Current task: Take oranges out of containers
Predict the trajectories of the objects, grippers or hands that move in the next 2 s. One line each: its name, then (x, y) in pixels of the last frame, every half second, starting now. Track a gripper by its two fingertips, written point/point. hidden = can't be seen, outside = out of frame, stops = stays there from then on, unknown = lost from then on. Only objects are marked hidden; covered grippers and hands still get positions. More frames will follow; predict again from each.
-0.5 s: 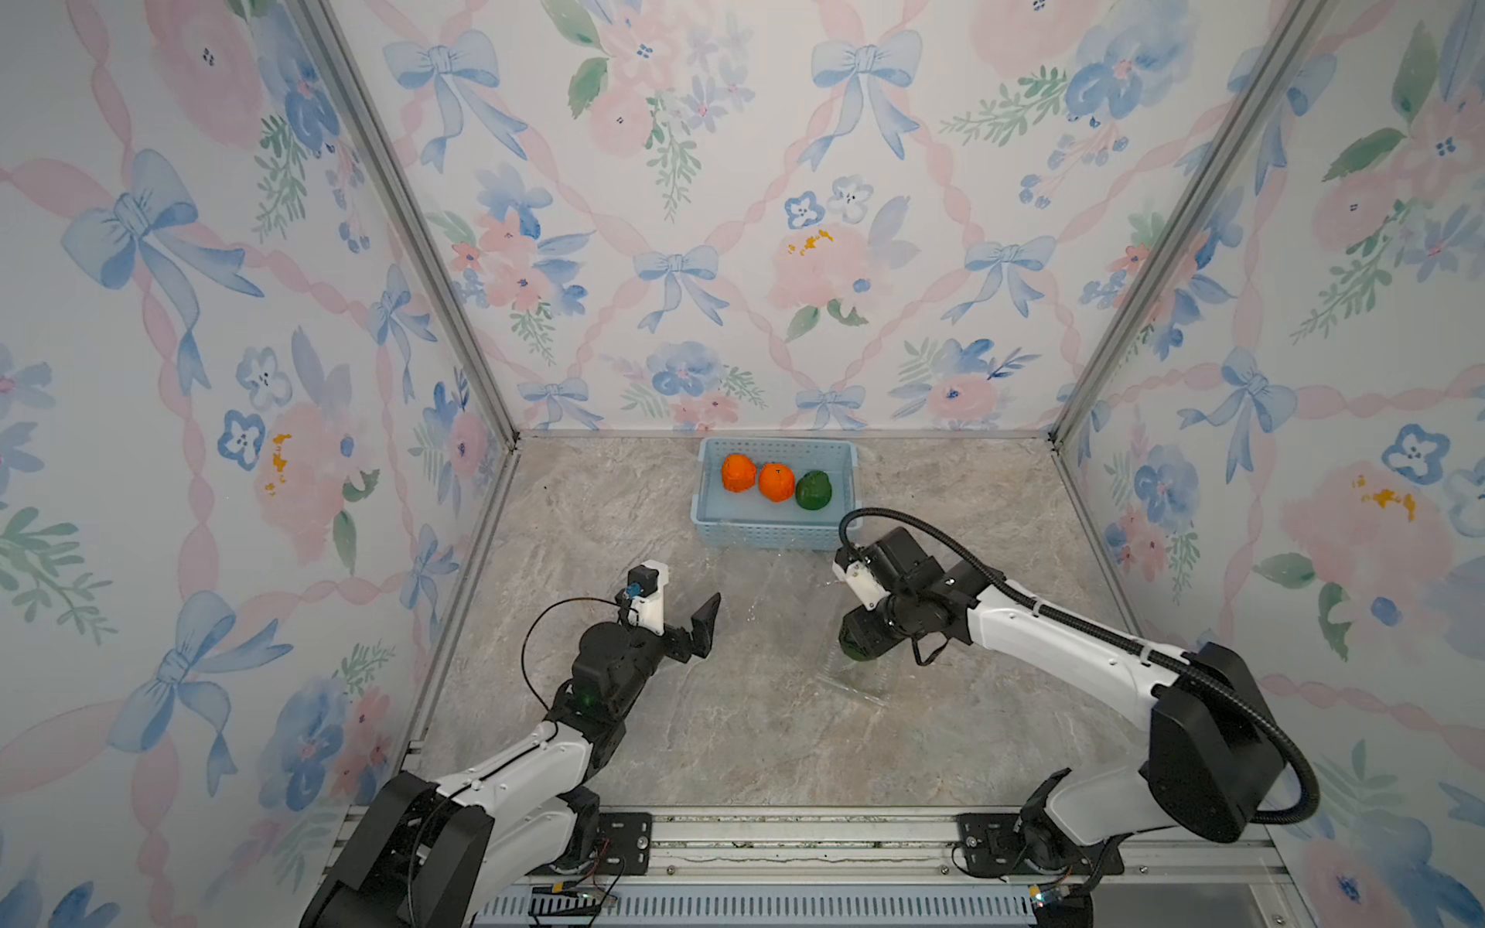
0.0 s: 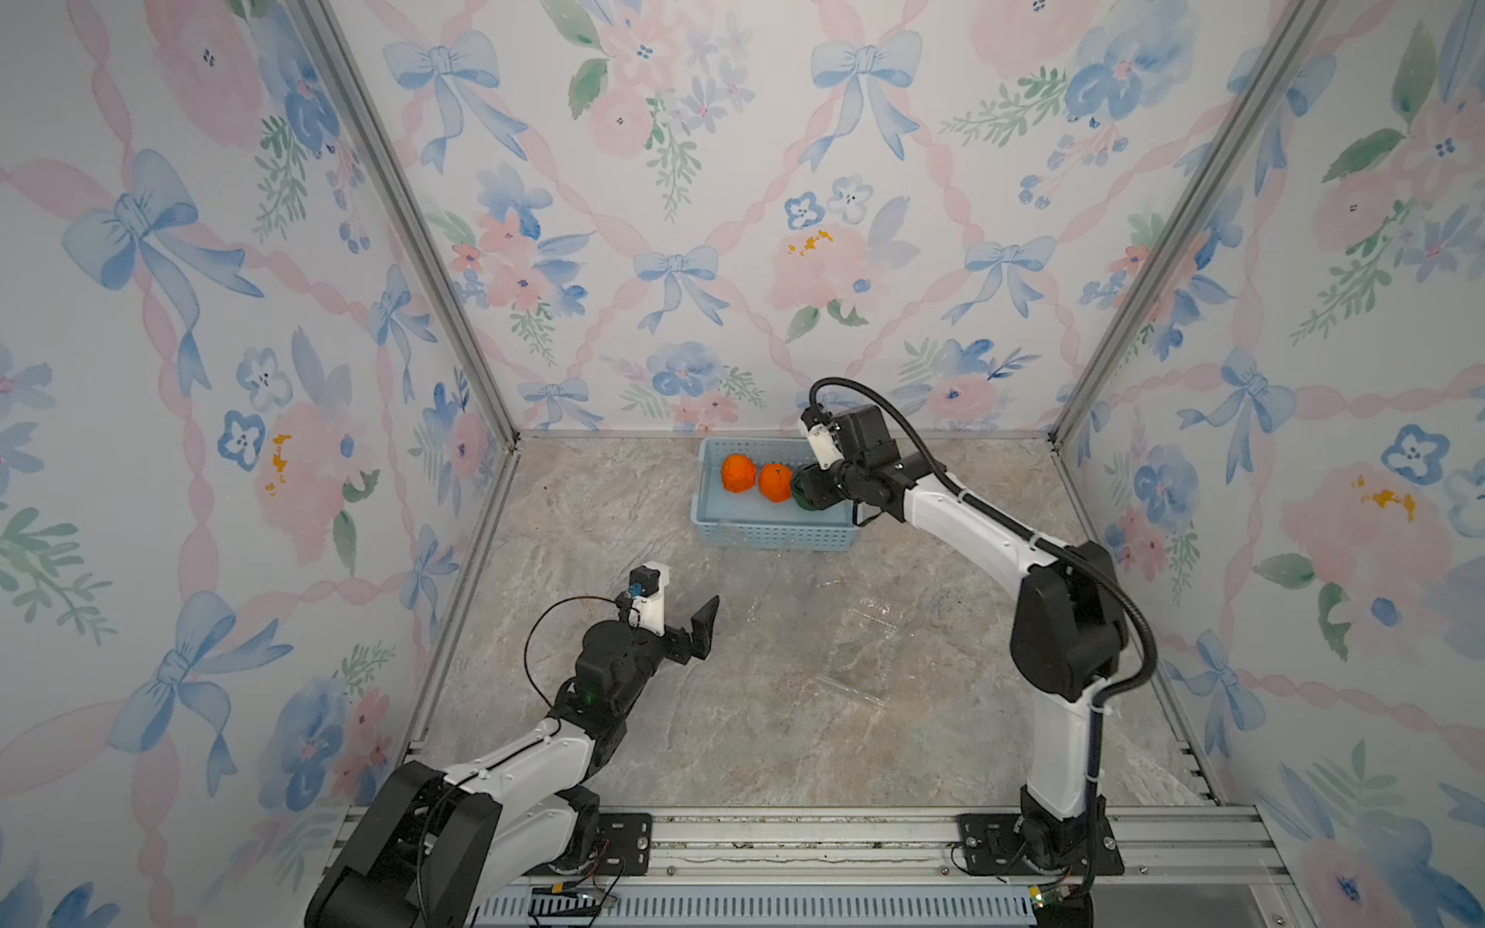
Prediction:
dark green round fruit: (810, 487) (785, 500) (765, 507) (780, 517) (784, 520)
robot's left gripper: (665, 581)/(717, 599) (661, 569)/(715, 586) (598, 539)/(660, 541) (567, 575)/(625, 564) (565, 571)/(624, 560)
robot's right gripper: (796, 482)/(819, 471) (767, 489)/(797, 474) (868, 528)/(917, 512) (924, 590)/(980, 578) (962, 590)/(1020, 593)

